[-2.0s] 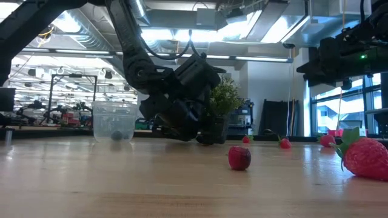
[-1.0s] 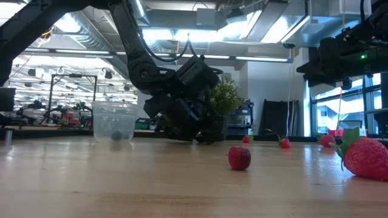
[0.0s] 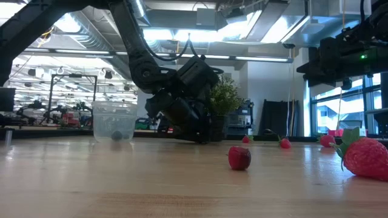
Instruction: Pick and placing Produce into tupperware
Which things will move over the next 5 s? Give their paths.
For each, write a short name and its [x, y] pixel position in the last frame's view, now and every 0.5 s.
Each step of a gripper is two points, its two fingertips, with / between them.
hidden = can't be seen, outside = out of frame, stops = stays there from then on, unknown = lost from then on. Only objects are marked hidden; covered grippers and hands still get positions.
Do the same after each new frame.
dark blueberry: [202, 139] [212, 121] [163, 78] [133, 70] [125, 90] [119, 106] [110, 126] [104, 134] stops
robot's left gripper: [198, 145]/[205, 145] [211, 125]/[218, 125] [180, 72]/[185, 67] [109, 71]/[115, 69] [114, 93]/[119, 92] [119, 105]/[123, 104] [118, 105]/[123, 104] [167, 41]/[169, 35] [200, 19]/[201, 7] [251, 51]/[261, 36] [249, 86]/[268, 76]

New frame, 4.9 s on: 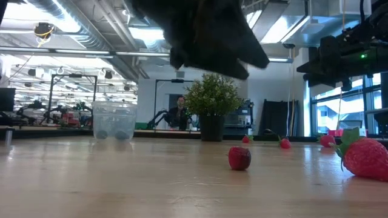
dark red cherry: [239, 158] [230, 158] [194, 156] [196, 158] [197, 159] [197, 159] [198, 159] [199, 158] [185, 95] [153, 50] [128, 59]
robot's left gripper: [248, 76]/[265, 65] [244, 146]/[266, 149] [238, 162]/[260, 167] [237, 165]/[258, 172] [230, 172]/[249, 180] [213, 175]/[226, 186] [192, 169]/[197, 177] [195, 170]/[196, 172] [189, 112]/[190, 111] [156, 45]/[157, 44] [119, 68]/[121, 68]

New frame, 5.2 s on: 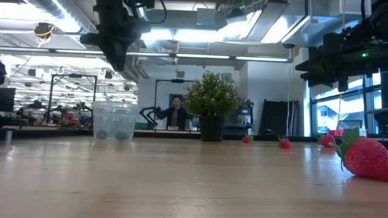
dark red cherry: [119, 67] [113, 91] [118, 105] [122, 122] [125, 134] stops
robot's left gripper: [118, 71]/[120, 71] [113, 95]/[114, 95] [117, 107]/[122, 107] [117, 106]/[124, 106] [169, 39]/[174, 32] outside [126, 17]/[119, 3] [108, 52]/[99, 39] stops
robot's right gripper: [294, 69]/[299, 77] [294, 69]/[299, 77] [294, 70]/[299, 77] [294, 70]/[299, 77] [294, 67]/[299, 75] [293, 43]/[294, 54] [267, 29]/[269, 38] [279, 68]/[283, 72] [269, 98]/[272, 97] [269, 106]/[279, 106] [274, 124]/[284, 122]

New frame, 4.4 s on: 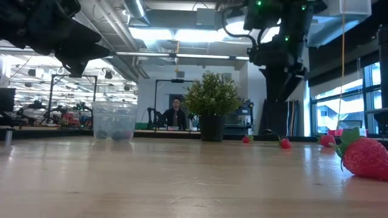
small red berry: [285, 144] [285, 144] [285, 144] [285, 144] [285, 144] [285, 144] [279, 141] [211, 72] [151, 29] [129, 89] [120, 135]
robot's left gripper: [110, 52]/[101, 40] [110, 52]/[101, 40] [109, 52]/[101, 40] [109, 52]/[101, 40] [110, 53]/[101, 40] [109, 54]/[101, 42] [110, 49]/[102, 36] outside outside outside outside
robot's right gripper: [269, 106]/[279, 106] [272, 119]/[283, 118] [278, 133]/[284, 131] [284, 151]/[289, 149] [283, 152]/[289, 150] [284, 152]/[287, 151] [275, 145]/[278, 145] [184, 44]/[188, 51] [137, 24]/[141, 31] [125, 82]/[129, 85] [137, 76]/[138, 77]

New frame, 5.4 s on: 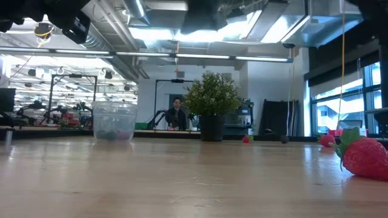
robot's left gripper: outside [106, 8]/outside [114, 38]/[115, 32] [116, 51]/[119, 47] [104, 54]/[109, 52] [97, 66]/[102, 64] [96, 68]/[101, 66] [94, 73]/[99, 73] [94, 74]/[99, 74] [92, 78]/[97, 77] [92, 78]/[97, 77]
robot's right gripper: [181, 35]/[182, 35] [253, 17]/[253, 19] [295, 68]/[295, 69] [292, 69]/[293, 70] [291, 68]/[292, 69] [303, 57]/[304, 58] [303, 51]/[308, 55] [302, 56]/[316, 67] [312, 93]/[330, 94] [314, 126]/[332, 127] [315, 142]/[334, 145]

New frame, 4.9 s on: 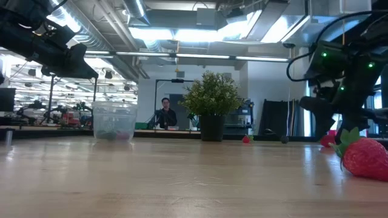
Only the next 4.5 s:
red strawberry: [327, 140] [329, 140] [330, 140] [280, 96] [217, 63] [153, 31] [135, 52] [128, 86] [124, 112] [124, 126]
robot's right gripper: [316, 141]/[334, 143] [318, 144]/[334, 147] [321, 145]/[332, 147] [270, 96]/[277, 101] [218, 7]/[221, 15] [145, 13]/[148, 22] [120, 79]/[125, 85] [119, 104]/[124, 109] [118, 103]/[125, 110] [112, 55]/[119, 63]

